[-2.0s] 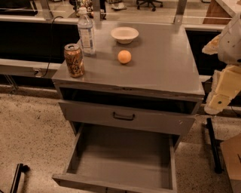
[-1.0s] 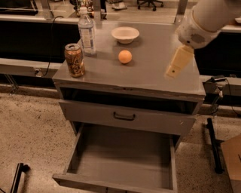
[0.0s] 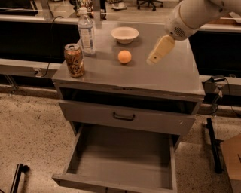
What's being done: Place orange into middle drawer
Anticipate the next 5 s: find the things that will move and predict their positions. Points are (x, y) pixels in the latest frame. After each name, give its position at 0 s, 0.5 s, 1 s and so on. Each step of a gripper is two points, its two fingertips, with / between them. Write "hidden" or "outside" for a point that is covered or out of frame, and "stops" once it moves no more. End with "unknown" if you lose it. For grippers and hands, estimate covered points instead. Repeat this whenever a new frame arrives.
orange: (124, 57) (124, 57) (124, 57) (124, 57) (124, 57) (124, 57) (124, 57) (124, 57) (123, 57) (127, 55) (134, 49)
robot gripper: (149, 63)/(165, 22) (135, 54)/(156, 14) (120, 50)/(142, 15) (109, 53)/(131, 23) (101, 61)/(125, 36) (105, 63)/(129, 40) (109, 64)/(133, 43) (109, 65)/(130, 46) (112, 62)/(124, 51) (118, 58)/(126, 51) (125, 52)/(133, 44)

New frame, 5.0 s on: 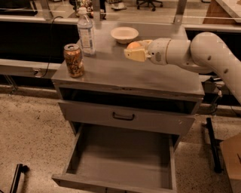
orange: (134, 49) (138, 60) (138, 72) (137, 84) (135, 96) (134, 106) (134, 116) (137, 132) (136, 135) (137, 145) (138, 150)
robot gripper: (125, 52)/(133, 44) (129, 65)/(134, 53) (129, 78)/(133, 64) (127, 90)/(132, 76) (125, 101)/(130, 87) (125, 112)/(129, 98) (125, 122)/(128, 108) (129, 138)/(132, 125) (128, 141)/(132, 128) (130, 150)/(134, 139) (131, 155)/(135, 144)

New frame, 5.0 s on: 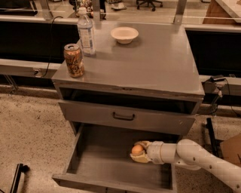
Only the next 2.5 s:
orange: (138, 150) (137, 154) (136, 156) (134, 159) (132, 159) (131, 160)
robot gripper: (131, 155)/(135, 144) (130, 158)/(134, 148) (130, 161)/(133, 151) (128, 163)/(131, 153) (128, 170)/(134, 148) (129, 176)/(137, 143)

